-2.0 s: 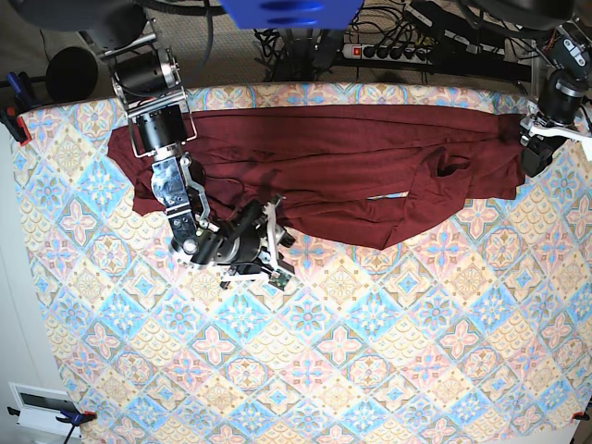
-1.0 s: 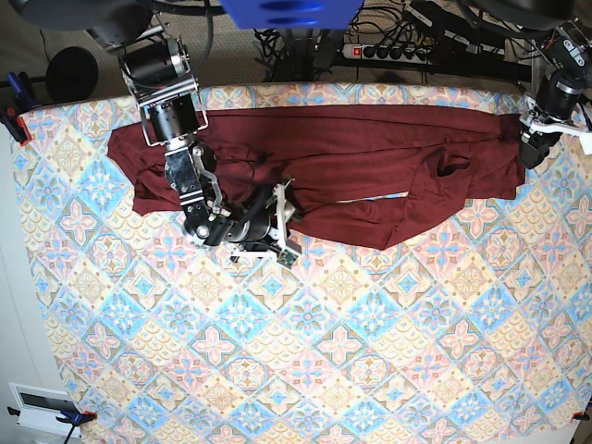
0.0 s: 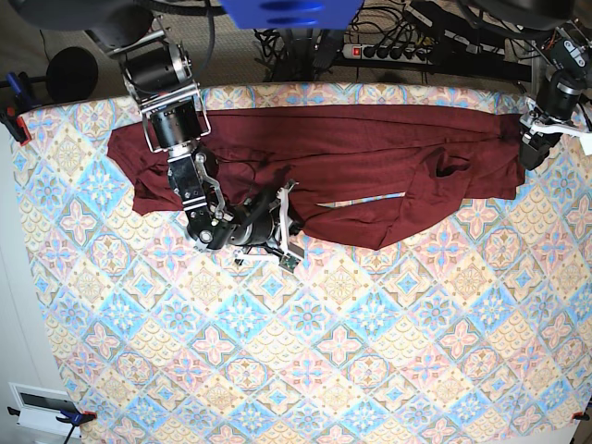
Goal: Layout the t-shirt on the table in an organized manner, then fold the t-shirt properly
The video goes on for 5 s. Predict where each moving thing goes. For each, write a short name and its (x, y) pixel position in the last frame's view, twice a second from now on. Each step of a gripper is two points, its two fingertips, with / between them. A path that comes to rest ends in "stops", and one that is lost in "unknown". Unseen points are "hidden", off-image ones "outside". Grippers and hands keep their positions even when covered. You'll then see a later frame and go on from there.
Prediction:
dark red t-shirt: (319, 167) (316, 165) (316, 162) (315, 159) (314, 158) stops
robot's left gripper: (531, 163)/(526, 168) (533, 167)/(527, 172) (533, 168)/(528, 172) (534, 180)/(528, 184) (498, 199)/(485, 206) (457, 187)/(445, 194) (423, 195)/(421, 197) (470, 201)/(470, 201) (535, 195)/(534, 195) (533, 184)/(532, 185) (545, 170)/(529, 179)
robot's right gripper: (294, 221)/(294, 222) (305, 216)/(304, 217) (279, 161)/(279, 162) (289, 137)/(287, 140) (267, 138)/(258, 150) (268, 141)/(259, 152) (267, 141)/(259, 153) (258, 148)/(249, 159) stops

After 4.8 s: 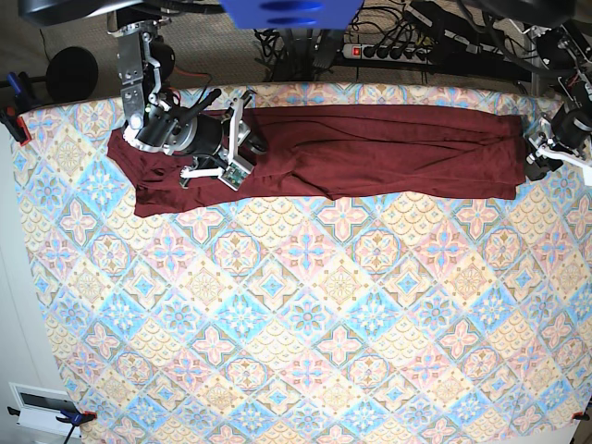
dark red t-shirt: (312, 154) (312, 154) (312, 154) (312, 154) (312, 154) (310, 154) (323, 156) (340, 157) (340, 157) (329, 155) (327, 155)
robot's left gripper: (540, 172)/(528, 179) (537, 174)/(522, 184) (524, 173)/(507, 181) (541, 174)/(524, 183) (518, 166)/(499, 173) (486, 161)/(473, 165) (515, 169)/(512, 171) (563, 207)/(560, 209) (488, 191)/(484, 192) (431, 186)/(428, 186) (420, 177)/(409, 179)
robot's right gripper: (259, 146)/(249, 157) (259, 146)/(250, 157) (259, 147)/(249, 158) (257, 173)/(248, 184) (257, 174)/(248, 185) (258, 174)/(248, 185) (258, 172)/(248, 184) (243, 188)/(232, 198) (240, 187)/(230, 197) (232, 190)/(221, 200) (232, 191)/(221, 200)

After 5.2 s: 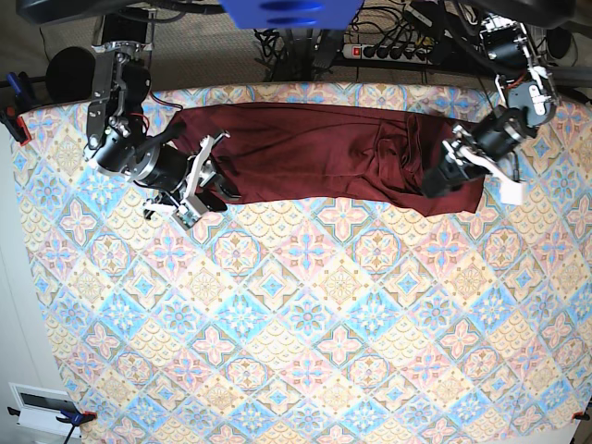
dark red t-shirt: (327, 155) (327, 155) (330, 156) (330, 156) (330, 156) (332, 156) (325, 161) (302, 170) (295, 176) (314, 180) (325, 181)
robot's left gripper: (437, 190)/(423, 192) (421, 192)/(404, 196) (358, 179)/(343, 177) (470, 193)/(458, 197) (469, 194)/(458, 198) (469, 194)/(458, 198) (470, 195)/(458, 199) (471, 194)/(460, 198) (449, 183)/(436, 186) (407, 174)/(394, 176) (393, 174)/(381, 176)
robot's right gripper: (232, 191)/(222, 201) (232, 190)/(221, 200) (213, 182)/(202, 191) (199, 153)/(181, 161) (213, 153)/(196, 159) (248, 142)/(232, 150) (231, 157)/(230, 158) (166, 182)/(164, 183) (182, 219)/(180, 220) (267, 218)/(266, 219) (339, 212)/(338, 213)

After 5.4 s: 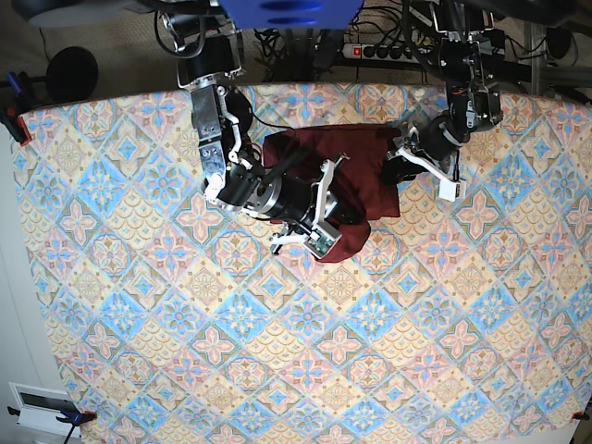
robot's left gripper: (388, 173)/(376, 176) (387, 173)/(375, 176) (388, 174)/(375, 176) (387, 175)/(375, 177) (387, 174)/(374, 176) (387, 174)/(375, 176) (387, 174)/(375, 176) (388, 174)/(376, 176) (395, 176)/(384, 179) (431, 185)/(422, 190) (428, 192)/(419, 195)
robot's right gripper: (354, 219)/(353, 220) (361, 216)/(355, 223) (332, 243)/(323, 252) (278, 232)/(269, 239) (280, 241)/(267, 250) (301, 233)/(288, 242) (320, 227)/(308, 235) (336, 228)/(335, 229) (369, 161)/(368, 162) (367, 127)/(366, 128) (364, 109)/(363, 121)

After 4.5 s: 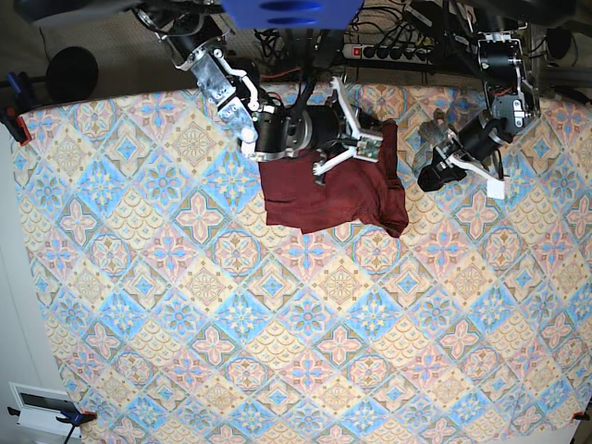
dark red t-shirt: (333, 179) (333, 179) (333, 176) (334, 176) (339, 174) (341, 173) stops
robot's left gripper: (431, 185)/(422, 190) (428, 192)/(419, 195) (362, 176)/(349, 172) (352, 153)/(338, 149) (399, 152)/(398, 152) (401, 147)/(393, 147) (431, 134)/(423, 136) (408, 197)/(401, 199) (391, 157)/(385, 159) (397, 151)/(391, 152) (335, 125)/(329, 124)
robot's right gripper: (367, 127)/(366, 128) (364, 109)/(363, 121) (297, 113)/(297, 124) (291, 125)/(290, 137) (279, 148)/(276, 156) (274, 159)/(270, 166) (291, 201)/(287, 208) (293, 236)/(293, 237) (307, 228)/(307, 229) (334, 231)/(334, 231) (307, 229)/(307, 229)

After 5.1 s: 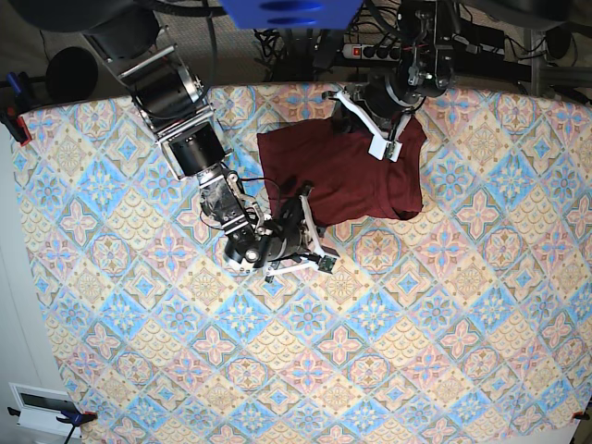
dark red t-shirt: (340, 169) (343, 183) (336, 204) (332, 214) (335, 214) (320, 217) (281, 227) (226, 237) (187, 241) (179, 239) (178, 236)
robot's left gripper: (337, 127)/(334, 127) (345, 149)/(344, 149) (358, 191)/(358, 191) (406, 214)/(406, 214) (451, 178)/(451, 178) (463, 180)/(462, 181) (463, 180)/(463, 181) (464, 185)/(464, 186) (463, 186)/(462, 186) (464, 186)/(463, 186) (455, 194)/(455, 194)
robot's right gripper: (307, 227)/(307, 227) (278, 204)/(278, 205) (246, 183)/(246, 183) (234, 200)/(234, 200) (338, 208)/(338, 208) (361, 211)/(361, 211) (340, 216)/(340, 216) (239, 244)/(239, 244) (198, 265)/(198, 265) (173, 216)/(173, 216) (196, 195)/(196, 195)

